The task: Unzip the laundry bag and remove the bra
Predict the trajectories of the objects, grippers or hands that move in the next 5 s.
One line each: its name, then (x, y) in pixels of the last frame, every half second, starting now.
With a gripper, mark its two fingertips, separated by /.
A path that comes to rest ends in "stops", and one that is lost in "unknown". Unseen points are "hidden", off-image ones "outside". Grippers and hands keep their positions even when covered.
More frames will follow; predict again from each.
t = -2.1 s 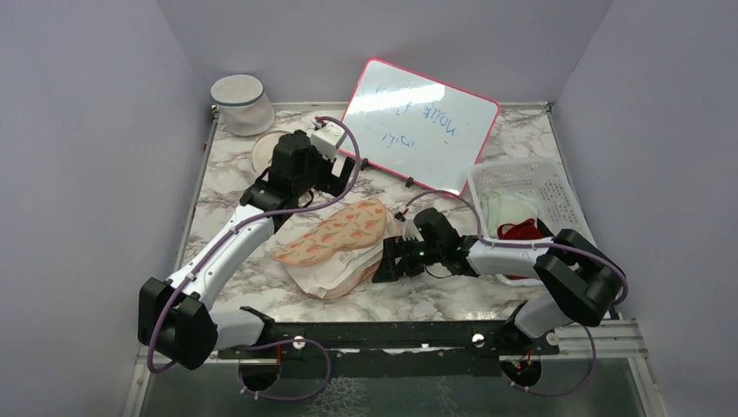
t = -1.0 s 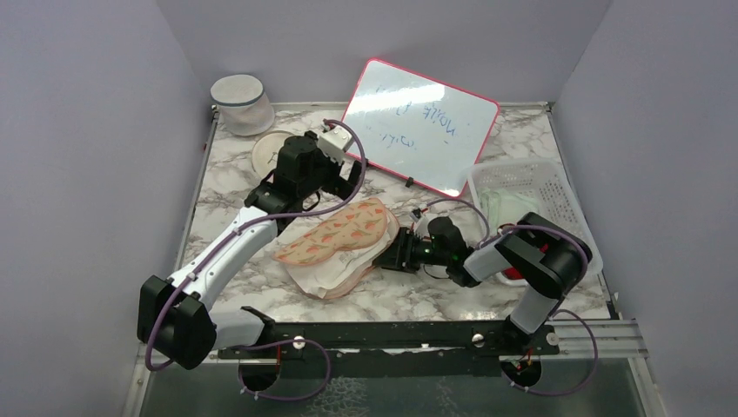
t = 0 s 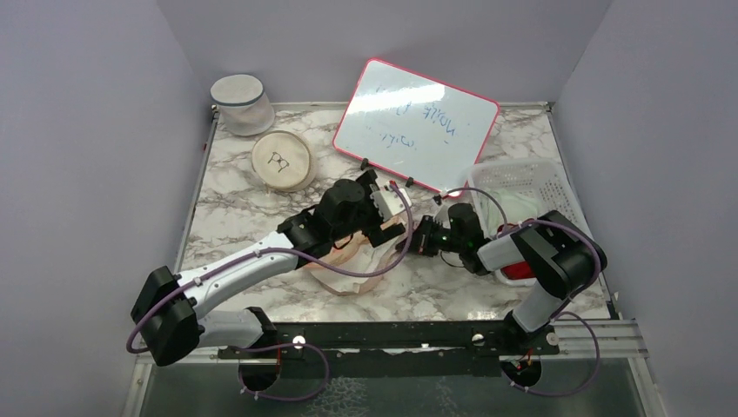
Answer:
white bra: (356, 251) (364, 249) (363, 250) (364, 248) (366, 248) (367, 254) (369, 259) stops
robot's left gripper: (377, 188)/(395, 223) (377, 206)/(387, 241) (367, 208)/(376, 235) (337, 187)/(354, 211) (288, 171)/(317, 186) (341, 173)/(369, 198) (346, 175)/(367, 193) (329, 187)/(350, 200) (321, 171)/(350, 188) (331, 163)/(361, 183) (332, 163)/(362, 184)
robot's right gripper: (396, 247)/(397, 247) (399, 249)/(400, 249) (400, 254)/(401, 254) (400, 255)/(401, 255) (404, 260)/(405, 260) (406, 261)/(407, 260) (408, 268)/(409, 267) (410, 265)/(411, 265) (411, 249)/(423, 245) (400, 230)/(416, 225) (394, 230)/(410, 228)

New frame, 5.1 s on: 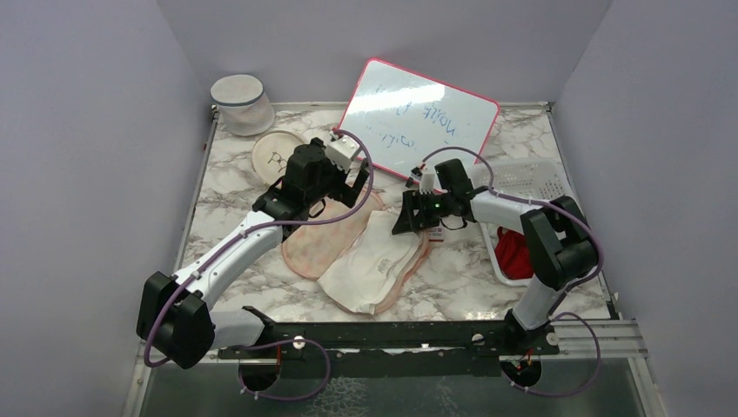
white bra: (370, 262) (369, 263) (379, 236) (420, 172) (528, 128) (546, 159) (523, 190) (515, 205) (516, 210) (522, 215) (527, 217)
robot's right gripper: (393, 231)/(407, 229) (393, 236)/(395, 236) (399, 217)/(400, 217) (451, 148)/(453, 148) (570, 124)/(573, 126) (562, 144)/(564, 146) (554, 184)/(556, 186) (536, 231)/(537, 233) (540, 227)/(545, 244) (538, 193)/(557, 217) (439, 210)/(457, 198)

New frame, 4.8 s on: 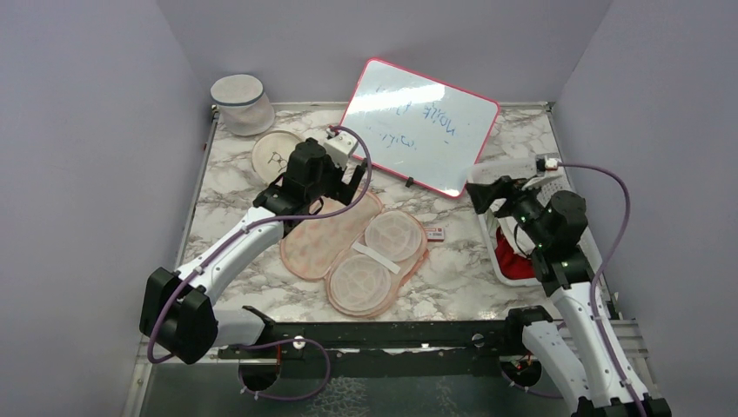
peach patterned mesh laundry bag: (353, 251) (353, 251) (353, 251) (353, 251) (355, 251) (356, 250) (354, 252) (351, 253) (327, 253) (303, 253) (277, 253)
robot's left gripper: (323, 164)/(355, 182) (324, 170)/(354, 188) (312, 188)/(330, 201) (308, 193)/(322, 203) (312, 192)/(326, 202) (321, 196)/(329, 201) (326, 199)/(328, 200) (316, 204)/(318, 205) (287, 190)/(290, 190) (261, 215)/(263, 215) (212, 232)/(214, 230)
robot's right gripper: (467, 184)/(493, 181) (421, 239)/(433, 222) (421, 252)/(435, 235) stops

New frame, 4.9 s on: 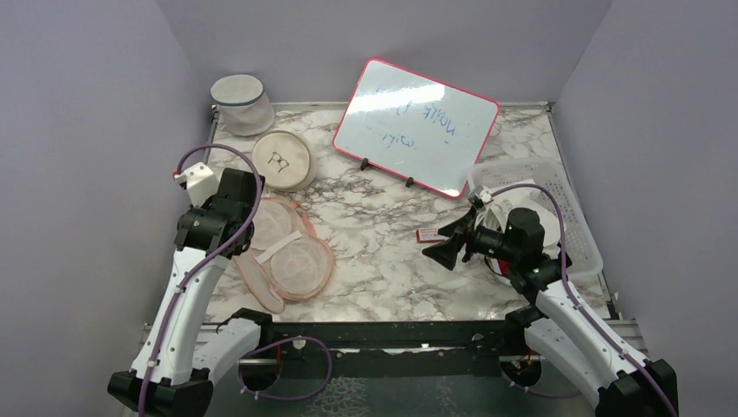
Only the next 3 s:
peach patterned mesh laundry bag: (281, 253) (266, 260) (266, 261) (268, 260) (266, 260) (262, 257) (261, 256)
robot's left gripper: (218, 230)/(220, 229) (199, 241)/(201, 239) (231, 223)/(233, 221) (239, 223)/(257, 209) (252, 207)/(289, 195) (273, 143)/(313, 158) (224, 140)/(275, 156)
robot's right gripper: (423, 249)/(437, 231) (423, 249)/(437, 231) (423, 249)/(437, 231) (423, 249)/(437, 231) (423, 250)/(438, 231) (452, 198)/(480, 182) (528, 172)/(572, 158)

